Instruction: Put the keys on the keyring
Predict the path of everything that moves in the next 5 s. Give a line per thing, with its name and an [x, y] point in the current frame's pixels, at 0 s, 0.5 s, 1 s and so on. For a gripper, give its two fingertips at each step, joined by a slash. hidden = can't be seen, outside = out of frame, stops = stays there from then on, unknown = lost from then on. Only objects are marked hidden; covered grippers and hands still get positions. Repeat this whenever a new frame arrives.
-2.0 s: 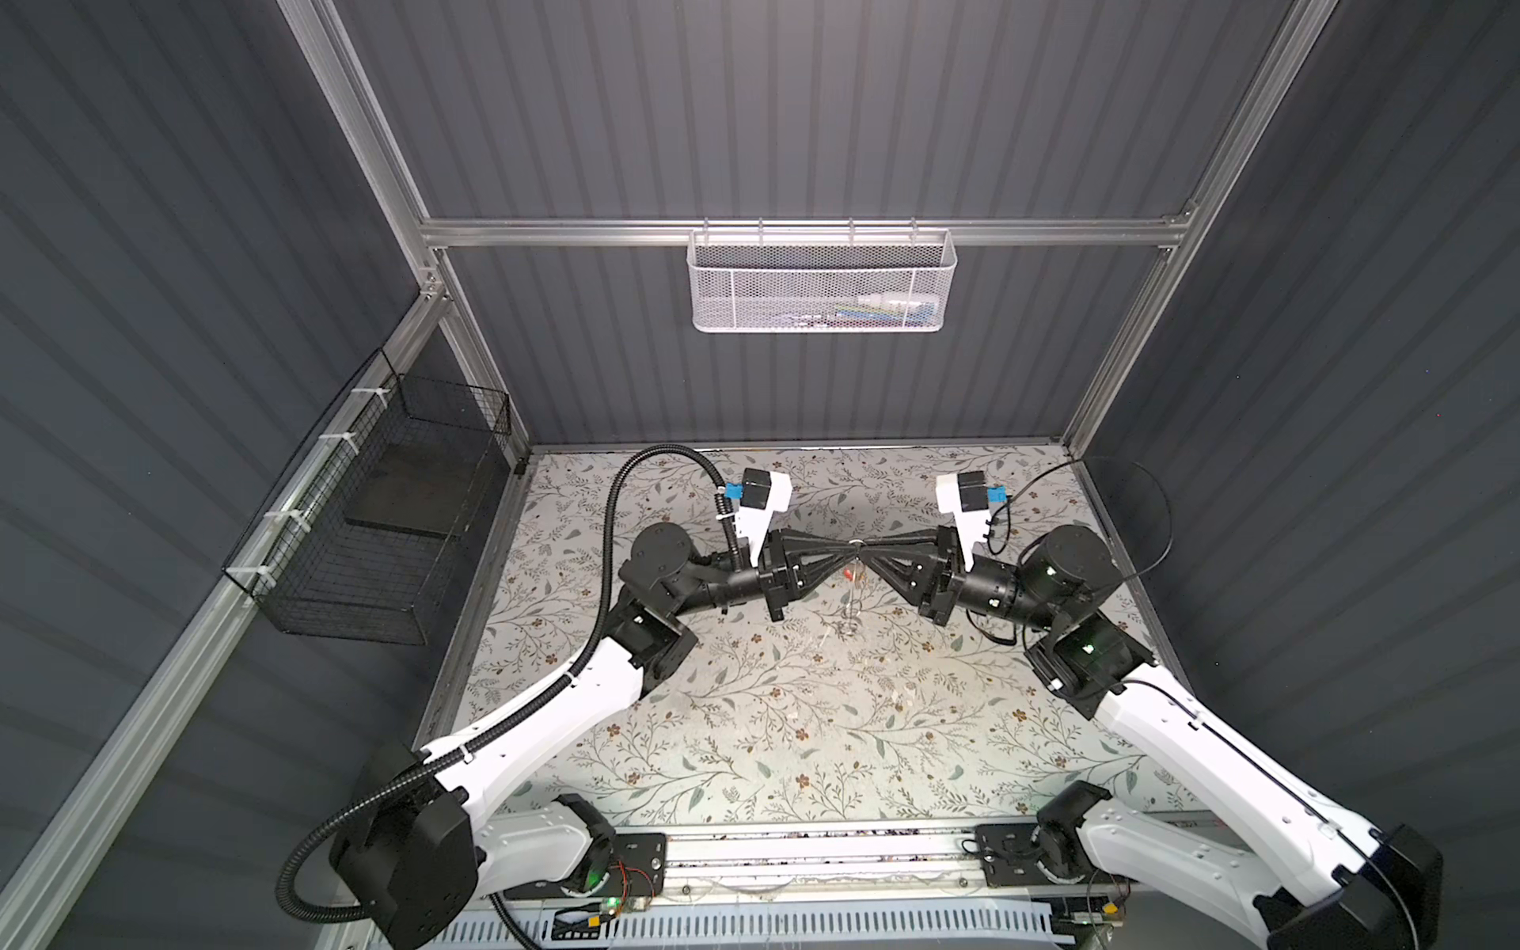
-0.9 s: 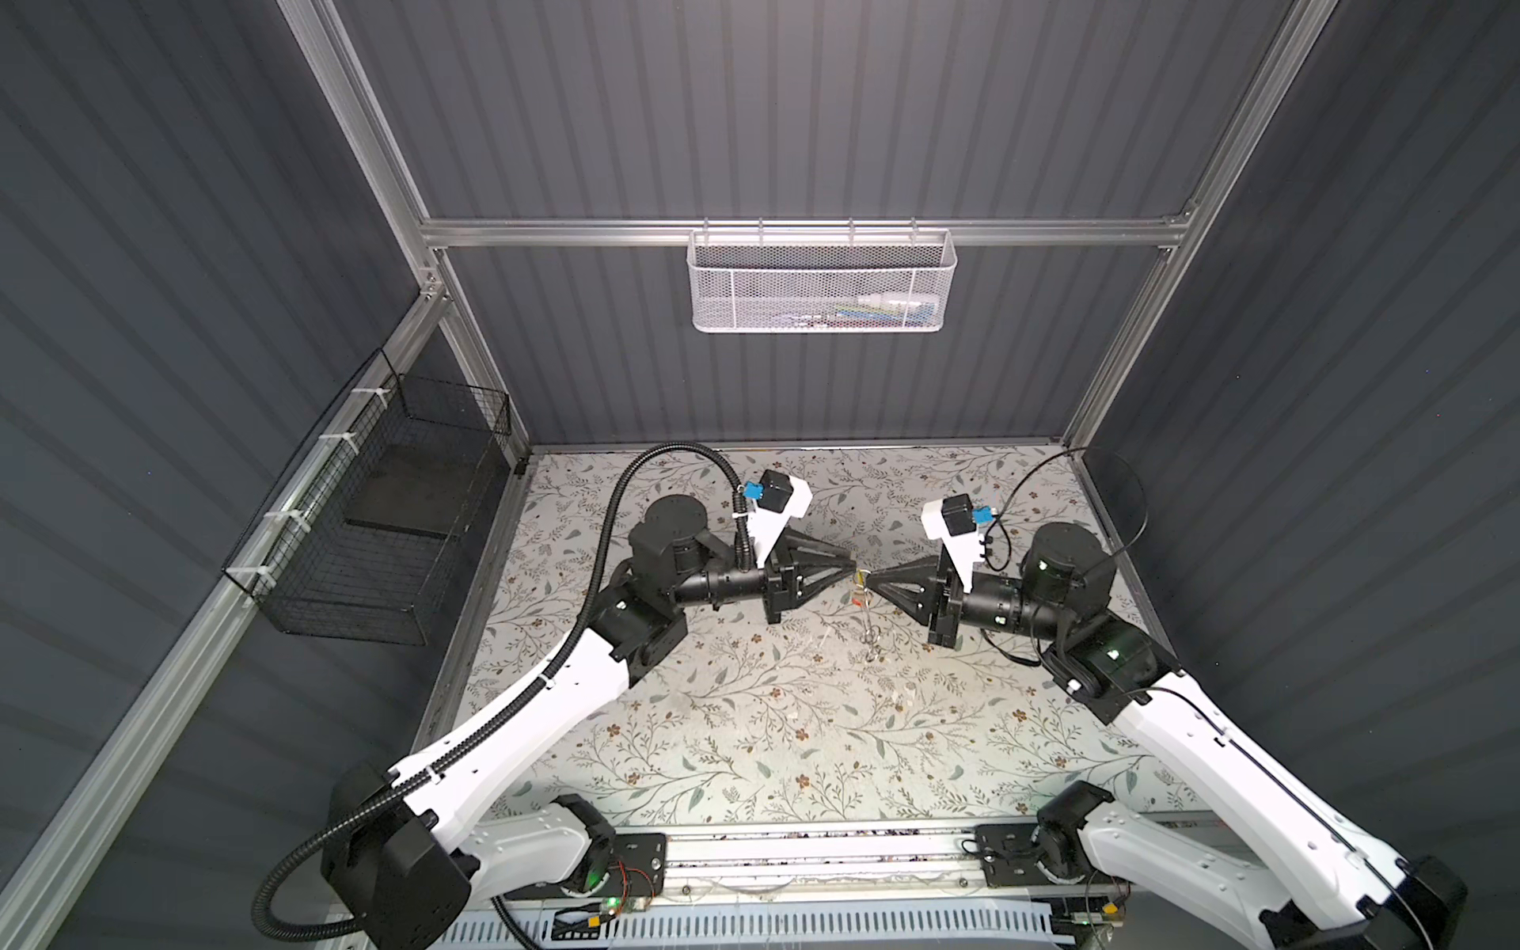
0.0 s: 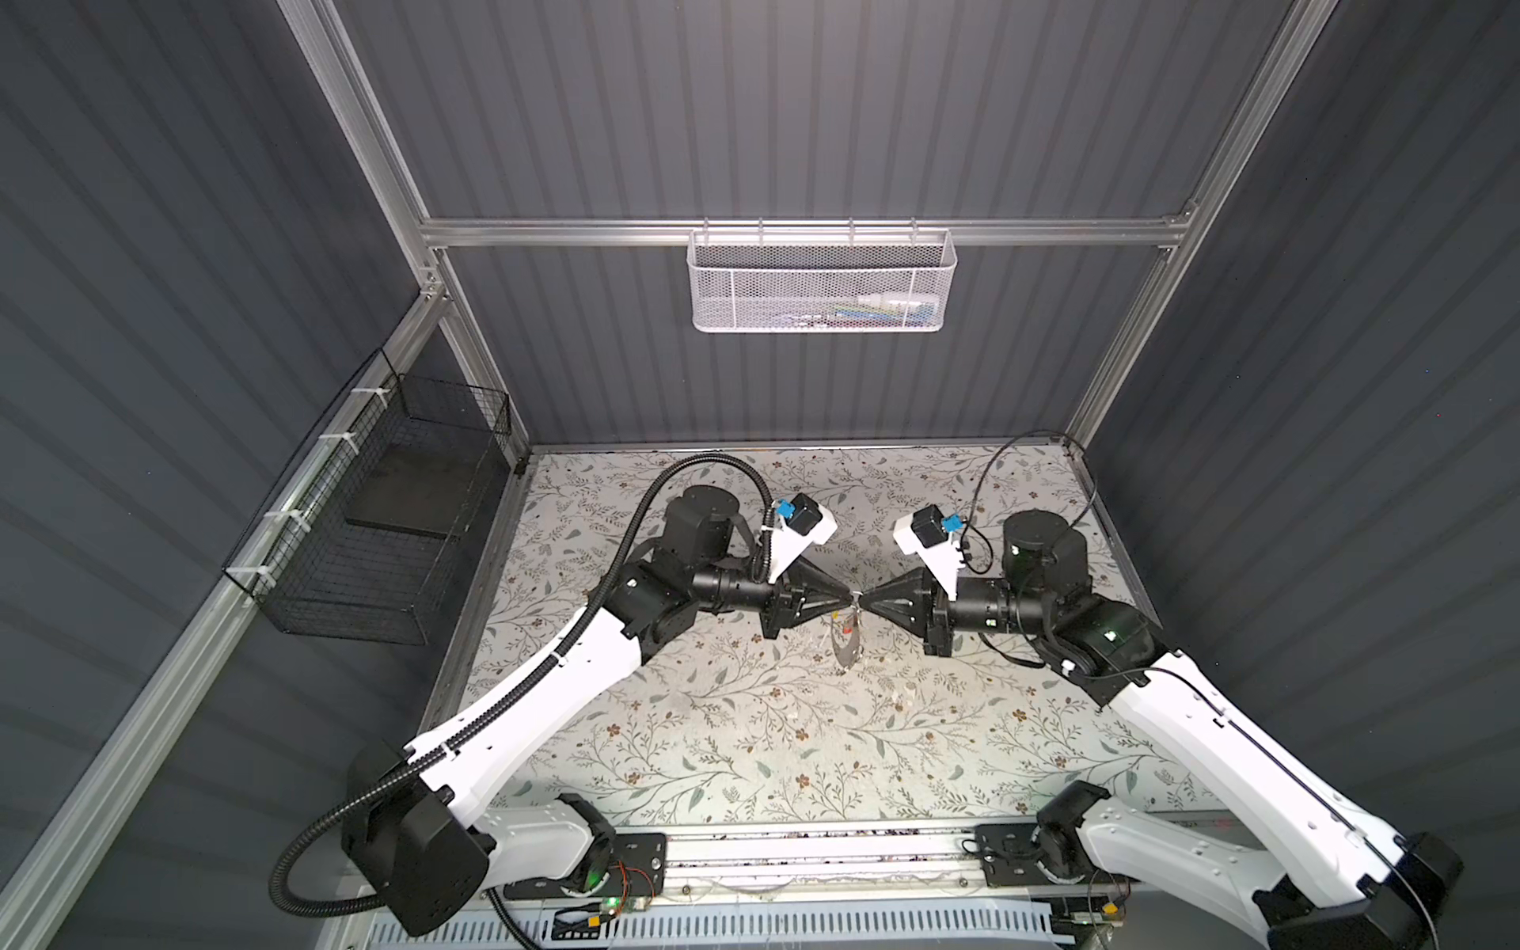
large grey keyring with yellow sleeve: [846, 634] [848, 636] [851, 624] [853, 591] [854, 590] [853, 591] [869, 576] [863, 588] [857, 594] stops
key with red tag: [848, 622] [856, 624] [860, 615] [859, 583] [856, 578] [850, 583] [867, 590] stops
robot's left gripper: [848, 593]/[851, 601] [852, 600]/[852, 601] [851, 592]/[852, 593] [858, 556]/[859, 557] stops
robot's right gripper: [860, 600]/[861, 600] [858, 603]/[858, 602] [867, 595]/[870, 585] [871, 579]/[873, 572] [859, 570]/[859, 565] [866, 575]/[867, 566] [881, 587]/[886, 575] [864, 587]/[871, 576] [861, 579]/[869, 569] stops

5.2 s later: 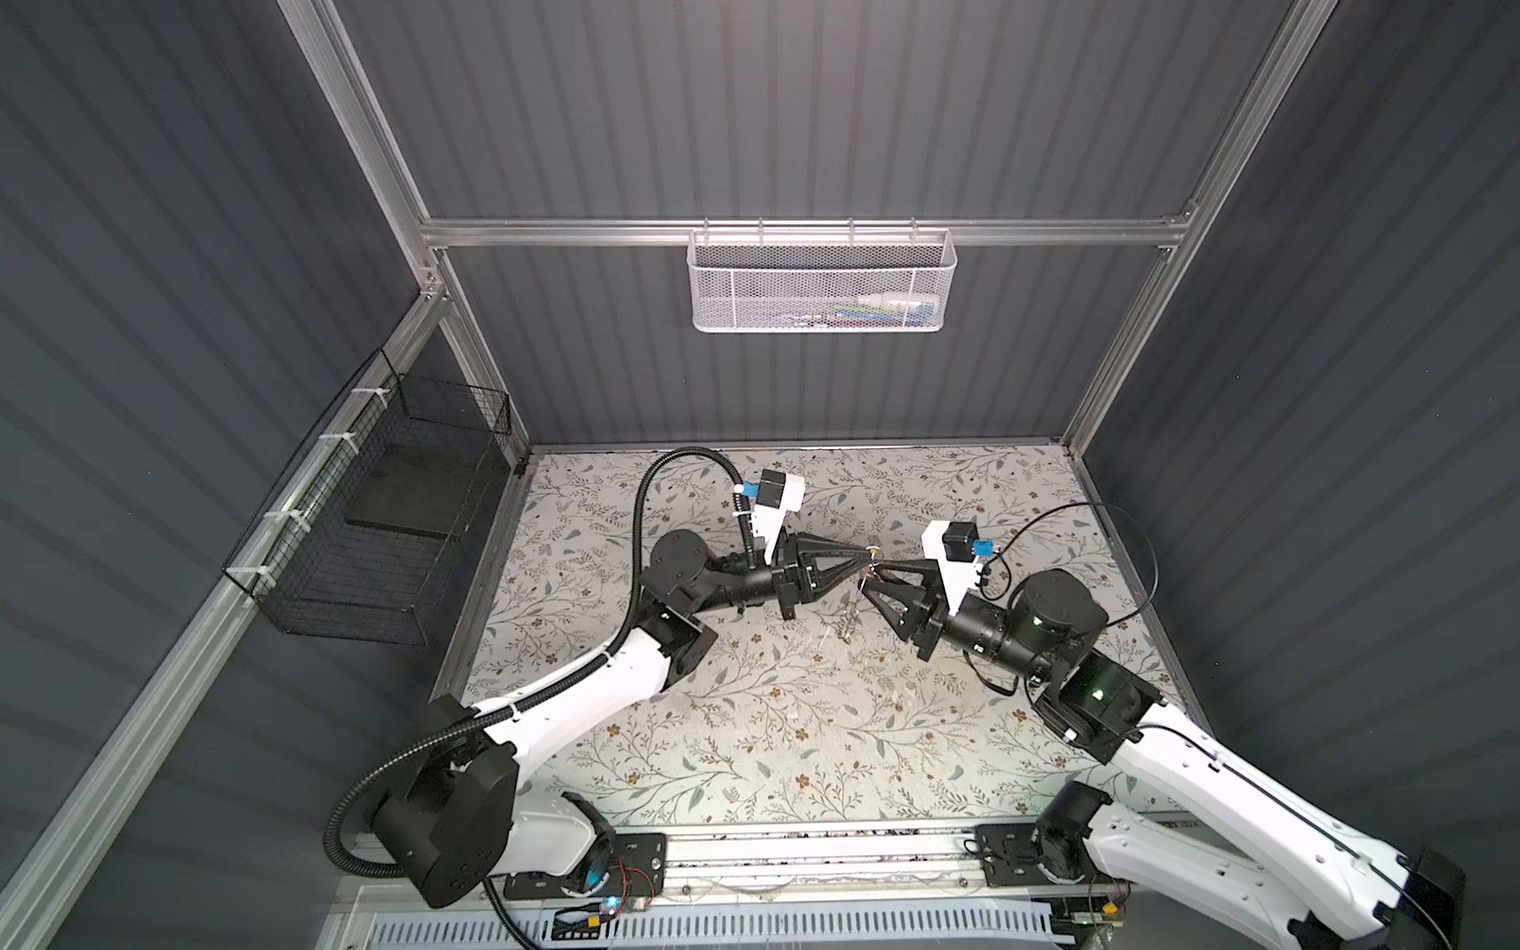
large grey keyring with yellow sleeve: [855, 596] [864, 591] [864, 595] [866, 606] [863, 612] [860, 608] [860, 597] [861, 572] [854, 530] [851, 549] [850, 582]
robot's left gripper: [869, 555]/[869, 556] [869, 556]/[870, 556] [869, 559]/[870, 560] [869, 568]/[869, 569] [869, 573]/[870, 574] [863, 573]/[867, 586] [819, 545]/[848, 588] [778, 546]/[821, 589] [738, 547]/[791, 586] [720, 552]/[776, 589] [723, 555]/[779, 591]
robot's right gripper: [860, 582]/[872, 565] [861, 581]/[861, 580] [871, 581]/[872, 580] [883, 568]/[883, 567] [884, 567]/[885, 566] [877, 571]/[878, 570] [881, 572]/[882, 571] [862, 539]/[863, 539] [851, 490]/[852, 490] [846, 539]/[847, 539] [855, 592]/[856, 591]

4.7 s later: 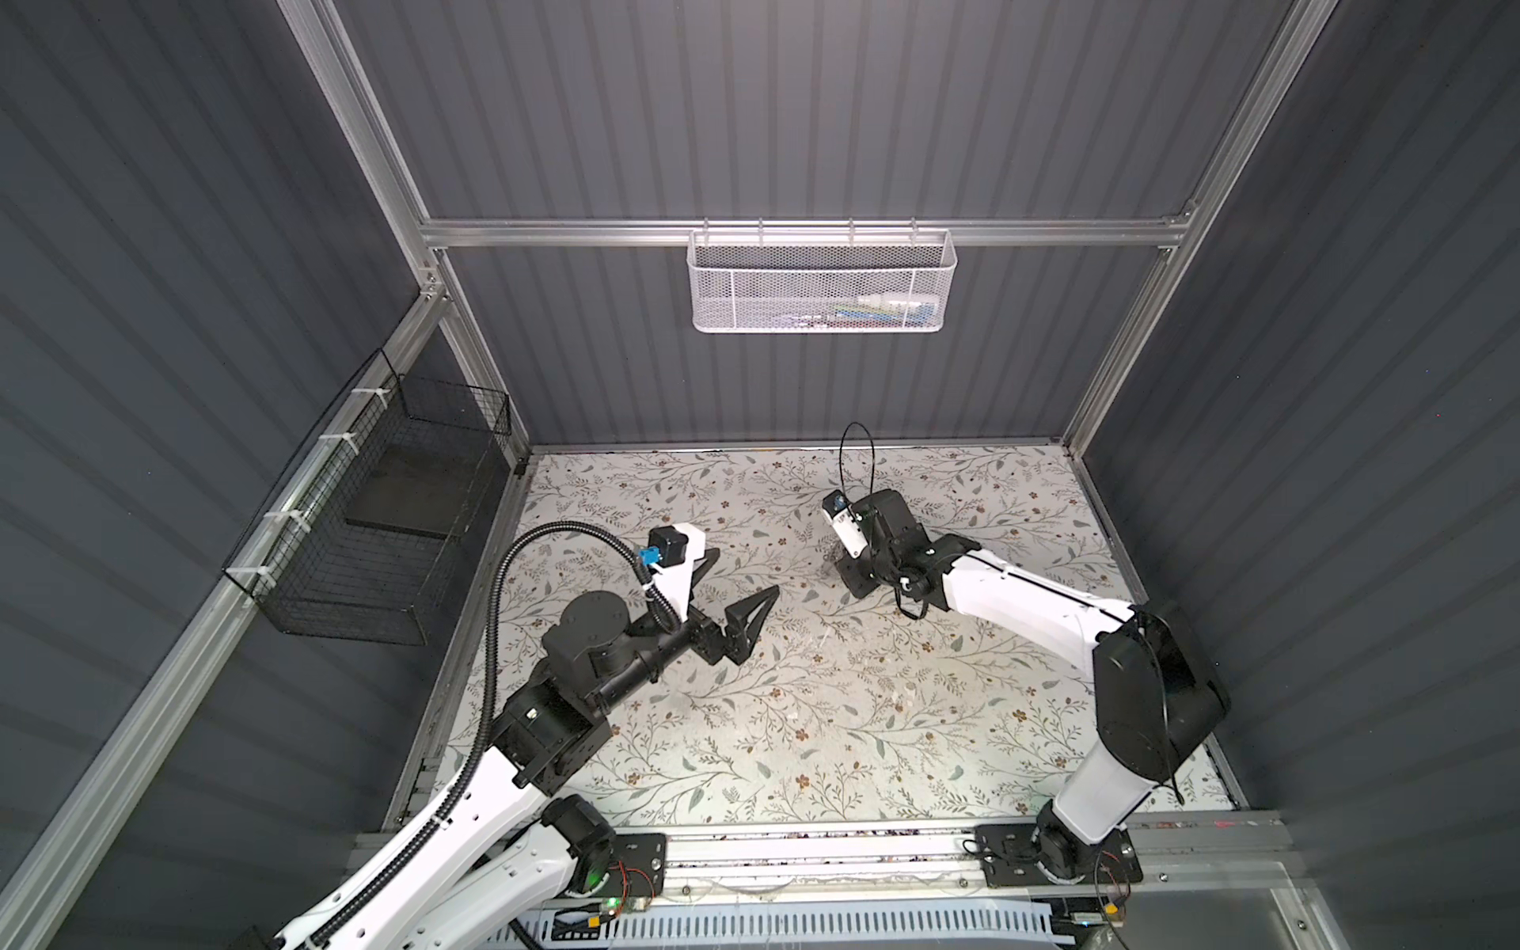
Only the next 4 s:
large grey keyring with yellow sleeve: [853, 565] [849, 593] [855, 611] stops
robot's left gripper: [721, 553]/[777, 589] [727, 556]/[781, 593] [731, 562]/[784, 600] [729, 562]/[782, 598] [689, 571]/[753, 579] [627, 569]/[684, 573] [584, 584]/[640, 581] stops
robot's right gripper: [847, 557]/[848, 556] [861, 616]/[862, 615] [869, 671]/[872, 670] [875, 694]/[893, 692] [918, 614]/[974, 615] [998, 572]/[1063, 585] [1000, 554]/[1062, 563] [993, 569]/[1052, 575] [990, 562]/[1049, 568]

